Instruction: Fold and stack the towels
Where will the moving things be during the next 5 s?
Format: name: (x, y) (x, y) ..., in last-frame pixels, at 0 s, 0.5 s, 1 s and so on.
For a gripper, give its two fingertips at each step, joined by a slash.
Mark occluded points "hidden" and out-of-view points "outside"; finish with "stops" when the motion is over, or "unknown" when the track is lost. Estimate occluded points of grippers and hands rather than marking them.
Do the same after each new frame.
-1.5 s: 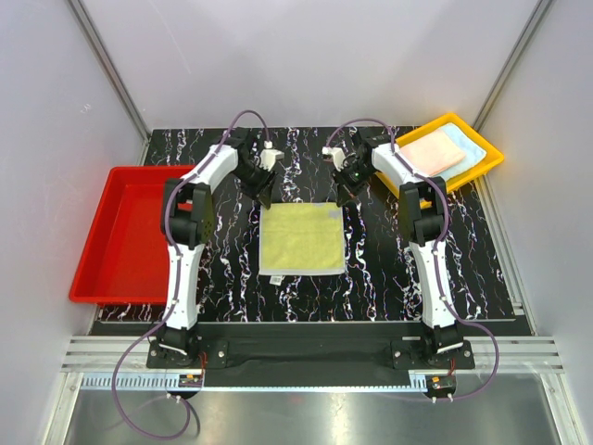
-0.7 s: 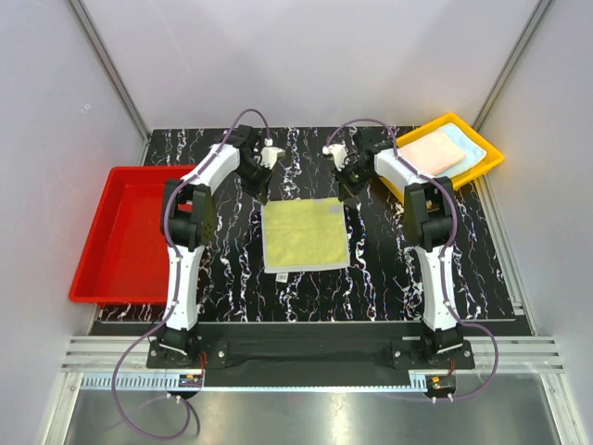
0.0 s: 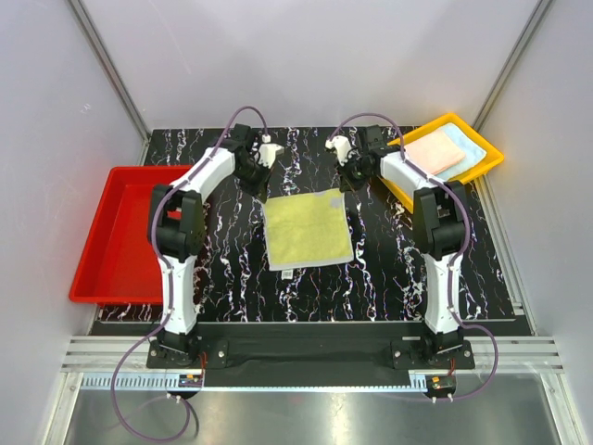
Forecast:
yellow and grey towel: (308, 230) (307, 235) (307, 241) (308, 245) (309, 250) stops
robot's left gripper: (265, 201)/(265, 201) (264, 197)/(264, 197) (265, 230)/(265, 230) (268, 251)/(268, 251) (272, 269)/(272, 269) (283, 273)/(288, 275) (287, 275)/(292, 276) (282, 260)/(289, 260) (269, 280)/(276, 280) (269, 249)/(278, 248) (260, 253)/(269, 251)
robot's right gripper: (342, 189)/(342, 189) (344, 191)/(344, 191) (348, 223)/(348, 223) (349, 236)/(349, 236) (351, 246)/(351, 246) (349, 248)/(356, 243) (342, 246)/(343, 246) (342, 246)/(343, 245) (337, 234)/(338, 234) (340, 228)/(343, 228) (347, 252)/(351, 251)

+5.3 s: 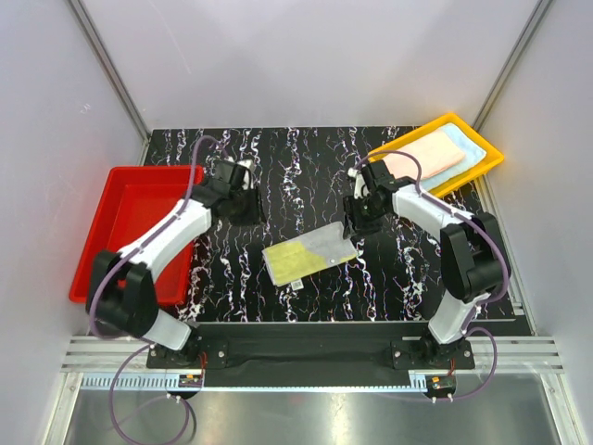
yellow and grey towel: (310, 254) (310, 254) (310, 254) (319, 223) (374, 186) (404, 164) (412, 155) (417, 152) stops
robot's left gripper: (256, 223)/(265, 222) (232, 215)/(244, 215) (227, 218)/(240, 218) (226, 217)/(239, 218) (227, 217)/(240, 218) (227, 218)/(240, 219) (228, 219)/(241, 219) (229, 219)/(242, 220) stops
robot's right gripper: (344, 237)/(357, 236) (342, 241)/(353, 240) (343, 247)/(343, 247) (347, 203)/(347, 203) (402, 169)/(402, 169) (434, 139)/(434, 139) (444, 131)/(444, 131) (450, 128)/(450, 128) (451, 122)/(452, 121) (450, 139)/(465, 136) (456, 137)/(468, 144)

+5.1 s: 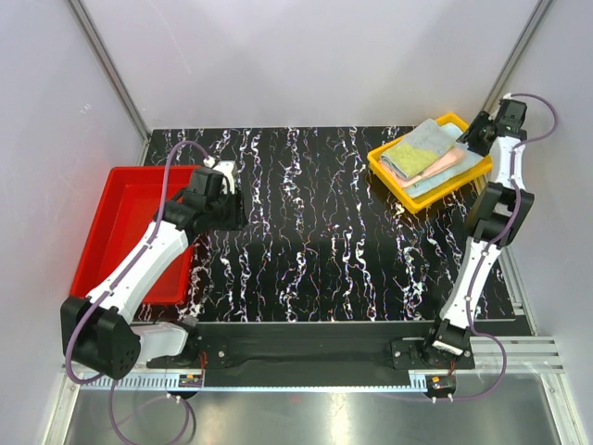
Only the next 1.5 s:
robot's left gripper: (233, 221)/(246, 222) (224, 202)/(248, 204) (212, 200)/(243, 205) (209, 207)/(239, 213)
robot's right gripper: (457, 137)/(468, 145) (427, 137)/(450, 154) (402, 189)/(426, 196) (397, 209)/(420, 218)

